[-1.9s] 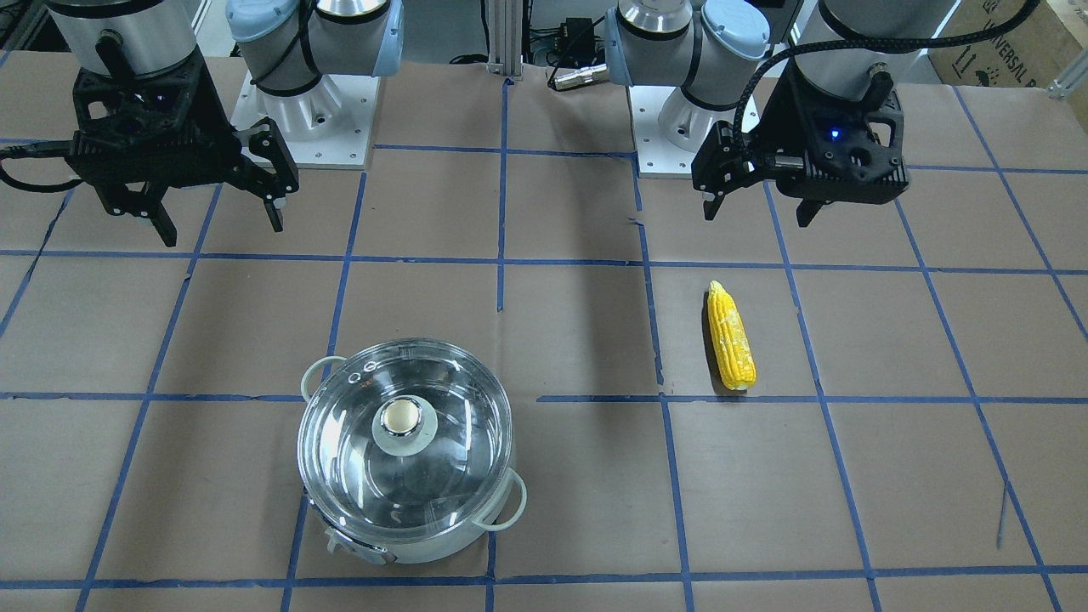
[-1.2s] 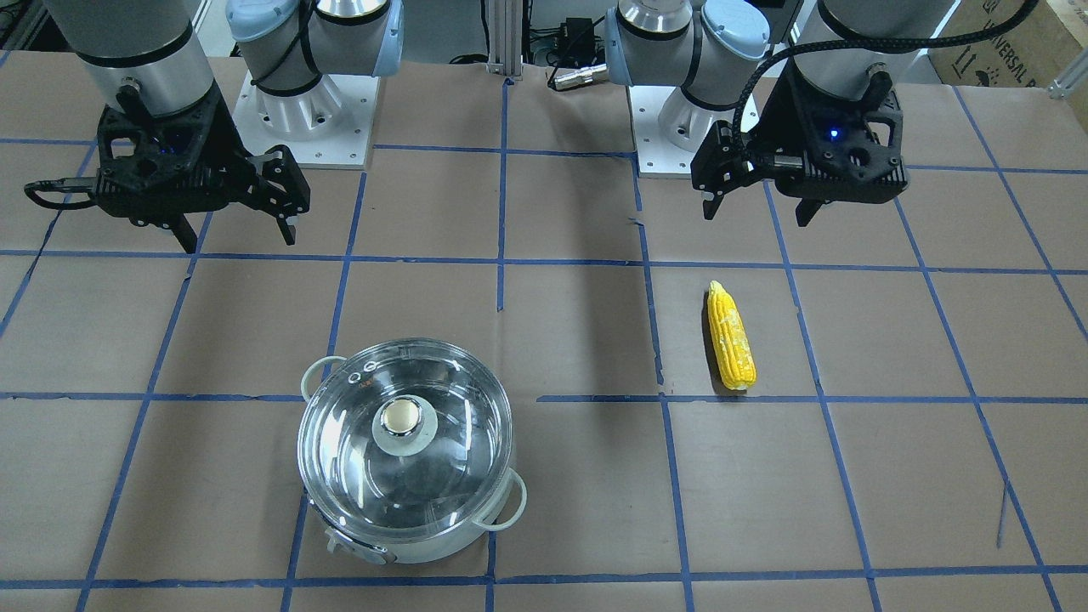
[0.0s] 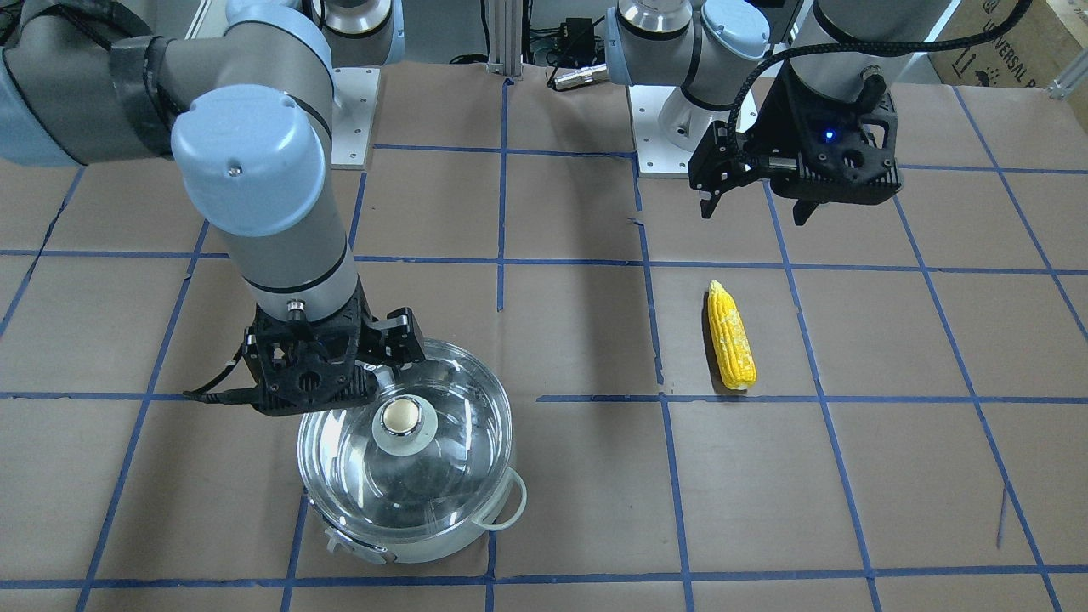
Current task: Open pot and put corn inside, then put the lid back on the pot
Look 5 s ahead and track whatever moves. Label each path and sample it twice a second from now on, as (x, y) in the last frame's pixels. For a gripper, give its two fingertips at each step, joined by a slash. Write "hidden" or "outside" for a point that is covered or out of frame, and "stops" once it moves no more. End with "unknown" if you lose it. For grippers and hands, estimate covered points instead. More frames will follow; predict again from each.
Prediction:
glass pot lid with knob: (405, 439) (405, 439) (405, 439) (405, 439) (402, 439) (398, 435) (345, 384) (249, 291) (228, 253) (216, 247) (203, 248)
robot's left gripper: (792, 220)/(708, 214) (792, 220)/(708, 214) (793, 220)/(709, 214) (794, 221)/(710, 215) (795, 221)/(710, 215) (795, 221)/(710, 215) (797, 220)/(714, 215) (830, 269)/(758, 263) (789, 332)/(728, 326) (760, 353)/(707, 349) (742, 355)/(716, 353)
robot's right gripper: (394, 374)/(308, 385) (418, 409)/(333, 420) (435, 418)/(355, 428) (434, 421)/(362, 430) (424, 426)/(377, 432) (417, 422)/(372, 427) (368, 379)/(318, 386) (265, 270)/(212, 274) (246, 224)/(196, 228) (242, 226)/(191, 230) (226, 225)/(175, 229)

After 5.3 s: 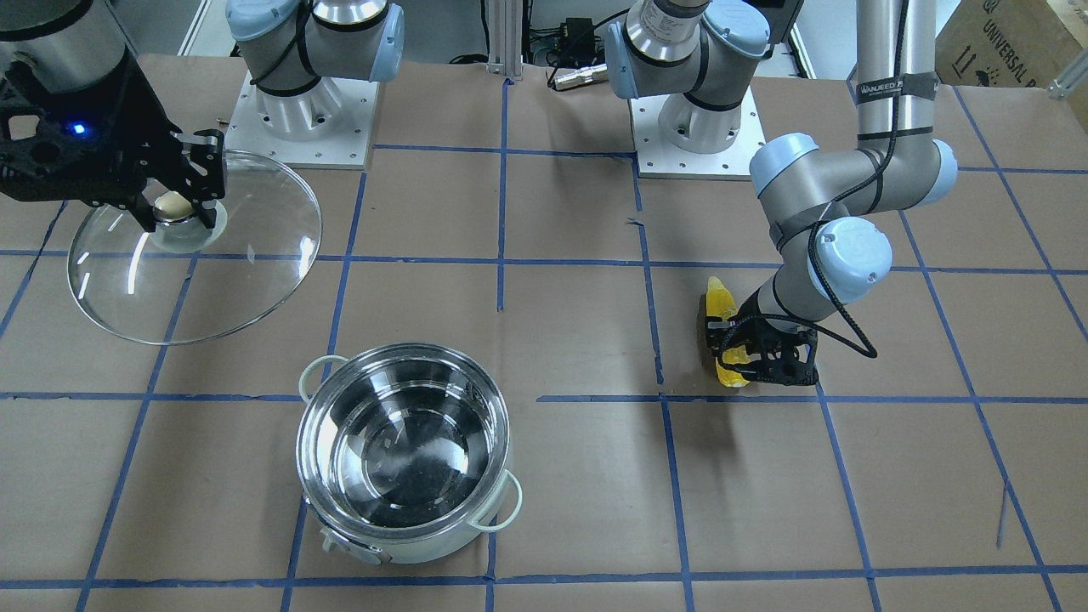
glass pot lid with knob: (194, 248) (190, 252) (186, 256) (186, 259) (194, 260) (199, 260) (250, 302) (346, 382) (389, 420) (400, 433) (402, 436)
yellow corn cob: (726, 333) (626, 368) (527, 403) (449, 433) (430, 452) (419, 463) stops
robot's left gripper: (733, 352)/(714, 351) (679, 370)/(659, 368) (567, 403)/(544, 401) (464, 440)/(440, 439) (457, 456)/(420, 453) (491, 453)/(411, 444) (600, 425)/(515, 412) (747, 326)/(663, 315) (781, 262)/(695, 255) (801, 256)/(713, 249) (820, 243)/(733, 239)
robot's right gripper: (201, 221)/(149, 224) (191, 227)/(139, 230) (199, 236)/(148, 239) (205, 240)/(155, 243) (213, 240)/(164, 245) (217, 240)/(167, 245) (279, 299)/(229, 305) (391, 380)/(346, 393) (420, 412)/(377, 426) (422, 416)/(380, 430) (423, 419)/(381, 434)

